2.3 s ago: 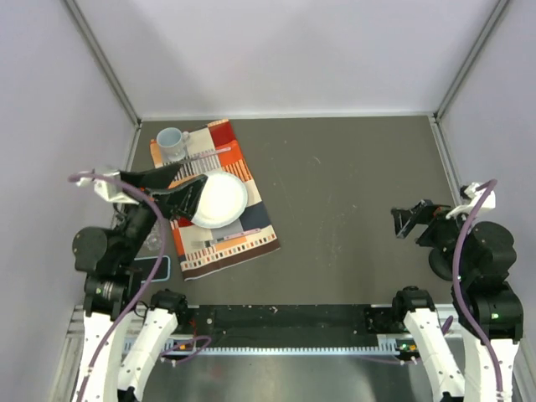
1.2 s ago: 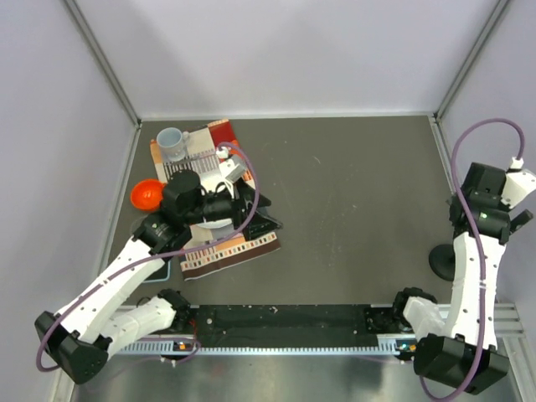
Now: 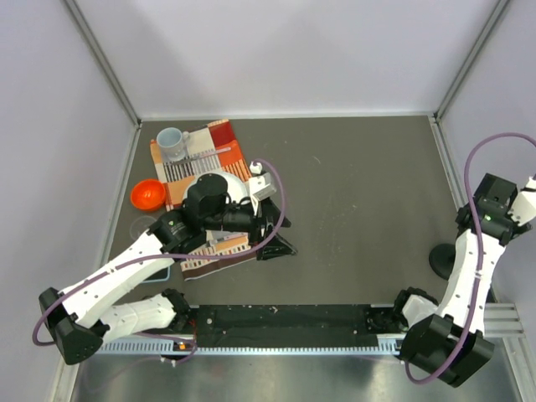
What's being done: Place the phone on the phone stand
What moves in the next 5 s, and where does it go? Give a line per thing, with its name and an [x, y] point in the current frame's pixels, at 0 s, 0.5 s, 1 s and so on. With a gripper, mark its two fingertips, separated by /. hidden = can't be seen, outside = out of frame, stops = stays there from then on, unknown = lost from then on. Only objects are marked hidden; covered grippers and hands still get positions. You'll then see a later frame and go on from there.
black phone stand: [456, 255] [453, 250] [428, 236] [386, 221] [366, 214] [366, 214] [366, 214] [368, 214] [350, 201] [330, 186] [330, 196]
robot's left gripper: [291, 225]/[297, 251] [289, 226]/[295, 252] [287, 223]/[294, 248] [284, 217]/[294, 236] [305, 216]/[318, 233] [355, 209]/[371, 227] [374, 200]/[387, 211] [377, 200]/[382, 205] [349, 192]/[352, 197] [332, 169]/[333, 174] [331, 182]/[331, 187]
robot's right gripper: [488, 231]/[498, 242] [490, 231]/[493, 234] [462, 217]/[464, 220] [394, 195]/[396, 197] [371, 186]/[388, 207] [406, 189]/[436, 203] [409, 193]/[442, 204] [399, 197]/[431, 207] [380, 197]/[407, 203] [364, 205]/[387, 208] [356, 208]/[377, 208]

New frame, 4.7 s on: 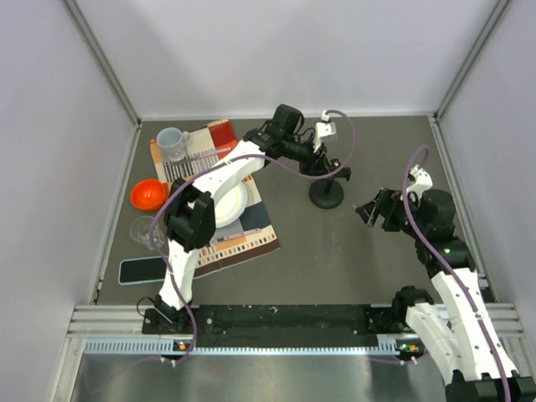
black phone stand: [328, 185] [332, 206] [344, 225] [342, 229] stops
robot's left gripper: [331, 172]/[332, 177] [334, 190]/[333, 195] [343, 210]/[341, 215] [341, 211]/[340, 216] [325, 179]/[327, 204] [169, 158]/[201, 151] [93, 236]/[112, 207] [102, 267]/[105, 237] [122, 279]/[123, 252] [129, 280]/[130, 255] [131, 285]/[131, 259]
robot's right gripper: [358, 209]/[380, 210] [354, 209]/[374, 209] [351, 220]/[368, 220] [354, 221]/[373, 221] [356, 219]/[376, 220] [358, 221]/[378, 219] [349, 228]/[369, 223] stops

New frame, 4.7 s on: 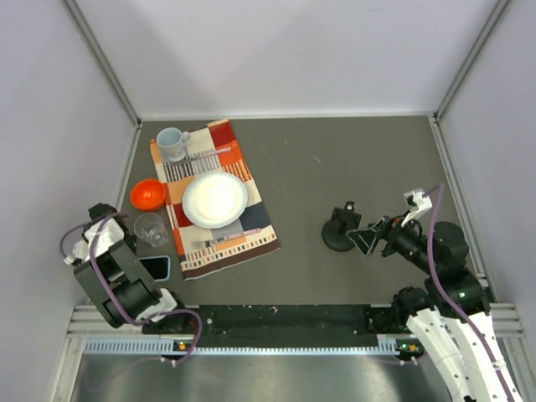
phone with light blue case: [144, 270] [144, 270] [144, 270] [142, 272] [139, 276] [137, 278] [133, 278] [123, 279] [112, 285] [106, 292] [106, 292]
robot's left gripper: [132, 283]/[132, 257] [132, 287]/[132, 261] [132, 287]/[129, 264] [130, 287]/[127, 266] [123, 292]/[119, 270] [121, 293]/[117, 270] [118, 291]/[113, 267] [114, 288]/[111, 264] [111, 284]/[108, 259] [103, 265]/[103, 265] [115, 281]/[113, 252]

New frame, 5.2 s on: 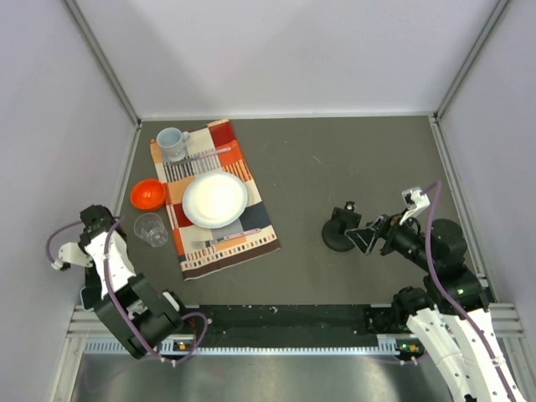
phone with light blue case: [106, 292] [106, 292] [106, 292] [110, 288] [121, 277] [131, 269] stops
robot's left gripper: [120, 284]/[119, 256] [127, 295]/[122, 269] [127, 296]/[121, 271] [127, 293]/[122, 272] [144, 280]/[141, 258] [148, 278]/[145, 256] [141, 281]/[140, 253] [134, 284]/[132, 257] stops

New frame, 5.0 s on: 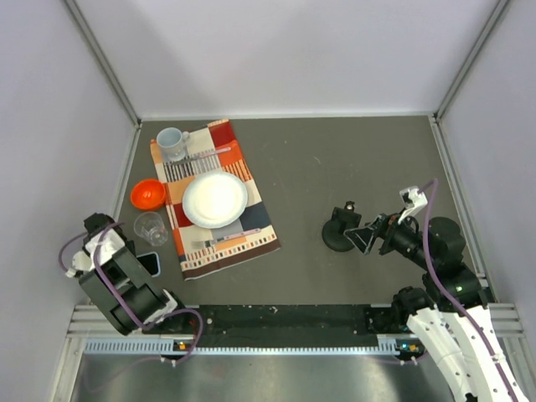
phone with light blue case: [134, 268] [129, 269] [114, 259] [149, 202] [247, 180] [297, 190] [301, 192] [302, 197] [325, 217] [339, 230] [334, 232]
robot's left gripper: [135, 281]/[132, 261] [131, 286]/[127, 265] [112, 272]/[109, 246] [132, 213]/[140, 190] [238, 180]/[255, 177] [287, 187]/[309, 191] [290, 191]/[312, 192] [291, 194]/[314, 195] [278, 202]/[293, 215] [314, 235]/[317, 256] [324, 241]/[322, 255]
robot's right gripper: [346, 231]/[365, 224] [346, 231]/[365, 224] [345, 230]/[364, 225] [347, 229]/[367, 225] [371, 213]/[399, 206] [338, 225]/[354, 215] [305, 221]/[321, 215] [303, 211]/[304, 211] [324, 228]/[324, 228] [339, 249]/[339, 248] [330, 246]/[331, 245]

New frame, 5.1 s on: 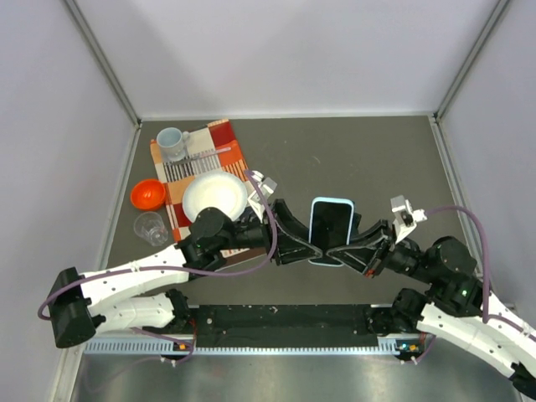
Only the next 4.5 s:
phone with light blue case: [331, 232] [330, 236] [314, 247] [305, 259] [302, 265] [301, 266] [301, 268] [312, 267] [359, 252] [411, 231]
robot's left gripper: [324, 242]/[323, 253] [323, 245]/[323, 246] [304, 256]/[304, 257] [295, 266]/[295, 268] [293, 272]/[293, 273] [293, 272]/[293, 274] [293, 273]/[293, 275] [294, 273]/[294, 275] [296, 227]/[305, 243] [333, 214]/[342, 219]
robot's right gripper: [327, 247]/[327, 246] [321, 252]/[322, 241] [333, 262]/[343, 235] [317, 261]/[324, 238] [311, 265]/[312, 250] [309, 261]/[309, 253] [306, 261]/[307, 252] [309, 256]/[309, 255] [370, 241]/[371, 240] [426, 227]/[428, 226]

